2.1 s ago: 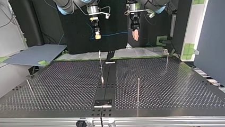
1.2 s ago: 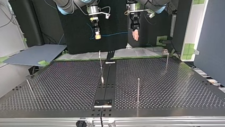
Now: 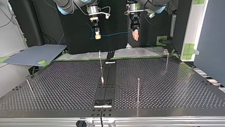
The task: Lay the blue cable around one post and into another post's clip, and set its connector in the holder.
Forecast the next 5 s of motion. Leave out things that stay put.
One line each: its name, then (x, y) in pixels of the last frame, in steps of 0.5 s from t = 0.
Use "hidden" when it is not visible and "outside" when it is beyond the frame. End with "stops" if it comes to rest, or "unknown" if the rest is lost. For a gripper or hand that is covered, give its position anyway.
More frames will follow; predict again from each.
blue cable: (120, 33) (120, 33) (120, 33) (120, 33) (120, 33) (120, 32) (119, 31) (119, 29) (120, 32) (121, 35) (119, 43)
robot's left gripper: (135, 34) (135, 34) (135, 34) (135, 34) (135, 34) (135, 34) (135, 34) (135, 27) (135, 28) (134, 35) (134, 40)
robot's right gripper: (98, 37) (98, 37) (98, 37) (98, 37) (98, 37) (98, 35) (98, 35) (98, 35) (98, 34) (105, 36) (99, 47)

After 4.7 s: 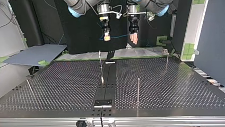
blue cable: (122, 36) (117, 47) (118, 54) (122, 59) (126, 64) (128, 71) (130, 78) (128, 83) (125, 86) (123, 86) (123, 83)
robot's left gripper: (134, 37) (134, 43) (135, 51) (150, 61) (159, 71) (164, 80) (170, 91) (163, 93) (156, 89) (152, 85) (153, 85)
robot's right gripper: (107, 38) (93, 54) (79, 63) (80, 64) (86, 65) (90, 69) (89, 73) (85, 79) (74, 81) (69, 75) (69, 69)

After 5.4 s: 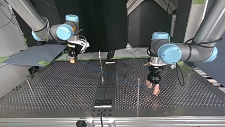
blue cable: (123, 79) (122, 78) (121, 76) (120, 75) (120, 76) (120, 77) (120, 74) (121, 69) (122, 67) (123, 65) (126, 64)
robot's right gripper: (74, 59) (73, 50) (70, 41) (71, 41) (72, 48) (73, 51) (76, 45) (77, 37) (79, 24) (79, 26) (79, 30)

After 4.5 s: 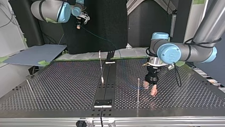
blue cable: (123, 65) (126, 64) (128, 63) (129, 65) (128, 66) stops
robot's left gripper: (150, 87) (150, 87) (150, 87) (149, 87) (149, 87) (149, 87) (149, 87) (149, 86) (147, 84) (152, 83) (156, 81)
robot's right gripper: (79, 26) (79, 30) (75, 31) (71, 37) (70, 45) (65, 51) (68, 49) (70, 50) stops

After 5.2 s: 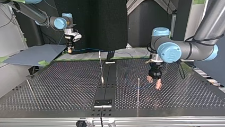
robot's left gripper: (154, 81) (151, 80) (150, 80) (151, 78) (150, 76) (157, 69) (166, 73) (161, 76) (153, 69) stops

